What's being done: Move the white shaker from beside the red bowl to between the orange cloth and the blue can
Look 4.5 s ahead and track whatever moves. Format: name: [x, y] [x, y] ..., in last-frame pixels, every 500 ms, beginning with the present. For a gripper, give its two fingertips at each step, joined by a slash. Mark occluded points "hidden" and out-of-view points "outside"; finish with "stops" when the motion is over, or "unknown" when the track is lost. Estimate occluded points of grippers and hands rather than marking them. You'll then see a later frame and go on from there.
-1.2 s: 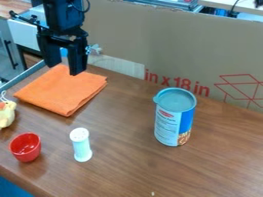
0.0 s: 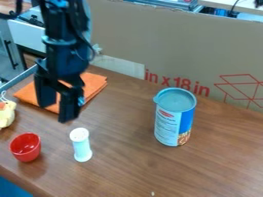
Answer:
white shaker: [81, 144] [81, 144] [80, 143] [80, 142] [79, 135] [88, 104] [107, 79] [116, 85] [118, 90] [118, 91]
black robot gripper: [48, 106]/[67, 121] [55, 117]/[72, 131] [61, 128]/[76, 141] [67, 139]/[81, 151] [67, 134]/[80, 145] [78, 103]/[90, 113] [98, 79]/[108, 87] [107, 85]/[118, 93] [108, 92]/[120, 100] [103, 75]/[116, 87]

